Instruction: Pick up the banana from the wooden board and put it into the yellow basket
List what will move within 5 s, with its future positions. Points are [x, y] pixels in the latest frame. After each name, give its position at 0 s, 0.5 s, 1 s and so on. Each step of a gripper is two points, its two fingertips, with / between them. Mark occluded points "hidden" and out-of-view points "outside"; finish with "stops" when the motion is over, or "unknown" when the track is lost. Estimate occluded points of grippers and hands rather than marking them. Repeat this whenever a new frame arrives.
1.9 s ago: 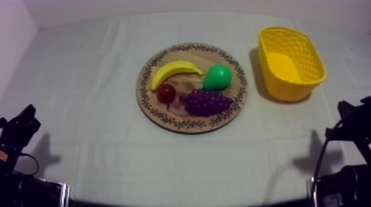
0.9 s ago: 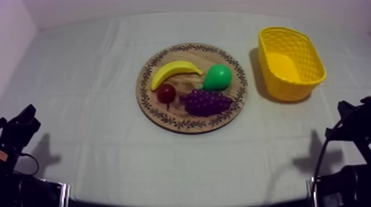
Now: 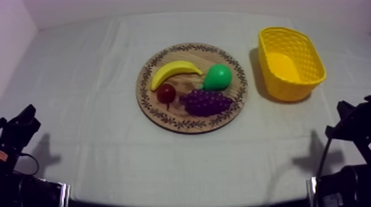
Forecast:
robot's right gripper: [340, 105]/[340, 105] [360, 62]/[361, 62] outside outside outside [239, 30]/[239, 29] [224, 44]/[224, 43] [197, 37]/[197, 37] [184, 39]/[184, 39] [188, 37]/[188, 37] [191, 45]/[190, 34]

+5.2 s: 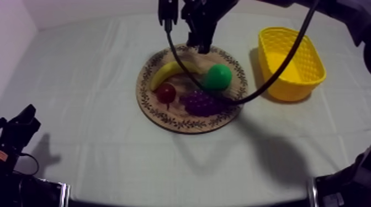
yellow toy banana: [174, 71] [174, 71] [174, 71] [174, 71] [174, 71] [174, 72] [172, 60] [168, 46] [170, 28] [193, 6] [243, 0]
robot's right gripper: [189, 46]/[190, 23] [187, 60]/[191, 25] [184, 69]/[186, 36] [182, 78]/[183, 46] [179, 84]/[180, 54] [180, 81]/[181, 62] [180, 76]/[181, 64] [173, 56]/[176, 43] [175, 38]/[180, 25] [198, 13]/[206, 1] [246, 6]/outside

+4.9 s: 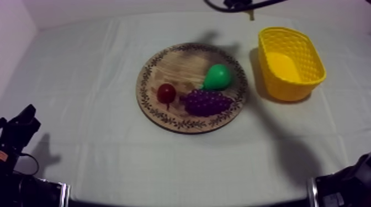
yellow toy banana: [229, 0] [275, 8] [295, 30] [293, 49] [288, 57] [287, 65] stops
robot's right gripper: [232, 7]/outside [281, 13]/[292, 7] [298, 42]/[308, 36] [293, 63]/[304, 58] [287, 70]/[298, 65] [283, 71]/[300, 65] [285, 66]/[296, 62] [296, 49]/[299, 48] [307, 28]/[310, 28] [327, 18]/[331, 18] [352, 41]/[355, 41]

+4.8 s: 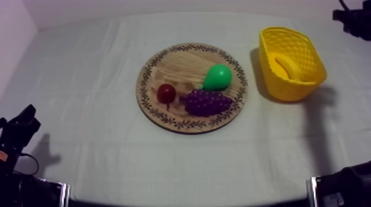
robot's right gripper: [345, 28]/[348, 29] [351, 56]/[354, 56] [352, 78]/[355, 78] [351, 95]/[354, 94] [346, 104]/[349, 103] [342, 110]/[344, 110] [344, 109]/[345, 109] stops

